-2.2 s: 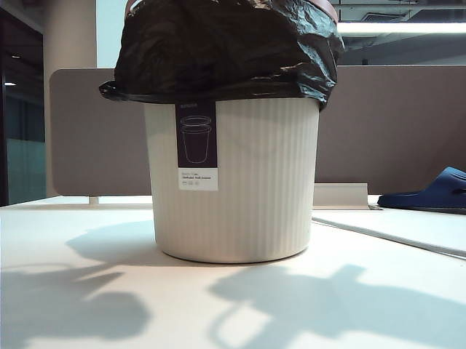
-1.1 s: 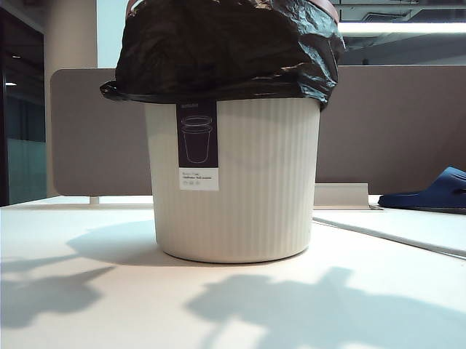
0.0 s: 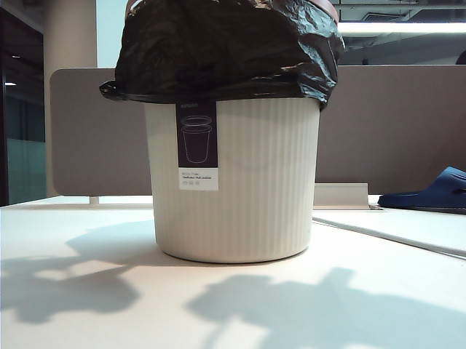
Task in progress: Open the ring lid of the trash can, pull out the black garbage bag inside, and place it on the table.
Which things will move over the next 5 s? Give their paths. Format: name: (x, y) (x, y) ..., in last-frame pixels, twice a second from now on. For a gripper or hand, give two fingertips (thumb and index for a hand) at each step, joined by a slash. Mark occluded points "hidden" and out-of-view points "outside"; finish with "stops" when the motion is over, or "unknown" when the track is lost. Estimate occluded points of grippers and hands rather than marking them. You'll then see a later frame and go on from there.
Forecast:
pink ring lid: (233, 10) (231, 9) (230, 7) (232, 3) (234, 1) (235, 1) (236, 1) (236, 1) (238, 0) stops

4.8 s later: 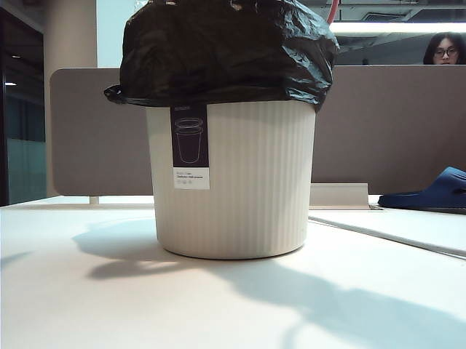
pink ring lid: (240, 0) (242, 0) (244, 0) (250, 5) (258, 18) (258, 23) stops
human hand: outside outside (413, 44)/(415, 39) outside (422, 49)/(424, 42) (419, 32)/(422, 26) (413, 32)/(416, 26) (426, 47)/(429, 42) (435, 34)/(439, 29) (436, 13)/(443, 7) (450, 32)/(454, 24)

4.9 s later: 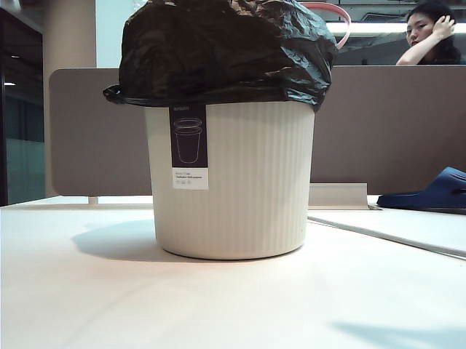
left gripper: outside (68, 45)/(52, 96) (81, 44)/(70, 97) (93, 49)/(88, 102) (104, 48)/(97, 100) (114, 46)/(108, 97) (121, 47)/(112, 98) (121, 65)/(114, 100) (119, 85)/(116, 96) (119, 90)/(117, 95) (118, 75)/(109, 112)
human hand: (451, 30)/(454, 22) (448, 42)/(451, 35) (443, 42)/(446, 48) outside outside (464, 42)/(465, 47) stops

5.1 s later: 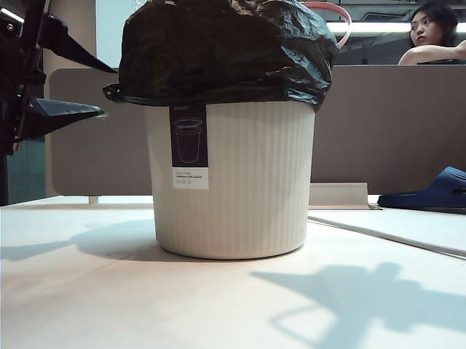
beige ribbed trash can: (230, 127) (230, 127) (230, 127) (230, 127) (230, 127) (230, 127) (221, 127) (197, 126) (205, 125) stops
pink ring lid: (258, 24) (258, 24) (258, 24) (258, 24) (258, 24) (258, 24) (239, 25) (224, 25) hidden hidden hidden
black garbage bag: (225, 53) (226, 53) (226, 52) (227, 52) (227, 52) (228, 46) (226, 31) (208, 28) (218, 23) stops
left gripper: (117, 72)/(107, 115) (127, 58)/(117, 98) (128, 74)/(122, 101) (126, 87)/(123, 92) (127, 70)/(124, 75) (114, 17)/(112, 21) outside outside outside outside outside
right gripper: outside outside outside outside outside outside outside outside outside (251, 4)/(227, 31) (257, 2)/(233, 20)

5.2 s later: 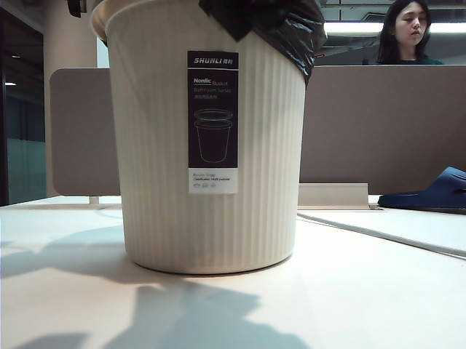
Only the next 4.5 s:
beige ribbed trash can: (208, 125) (212, 125) (216, 122) (220, 116) (220, 117) (218, 125) (218, 125) (218, 125) (218, 125) (222, 125)
black garbage bag: (221, 22) (224, 21) (226, 19) (228, 15) (229, 15) (229, 19) (228, 17) (225, 13) (222, 8) (223, 4)
right gripper: (261, 0)/(237, 12) (264, 2)/(245, 17) (270, 7)/(260, 18) (276, 7)/(273, 11) (277, 5)/(274, 8) (278, 11)/(275, 14) (288, 6)/(285, 9) outside outside outside

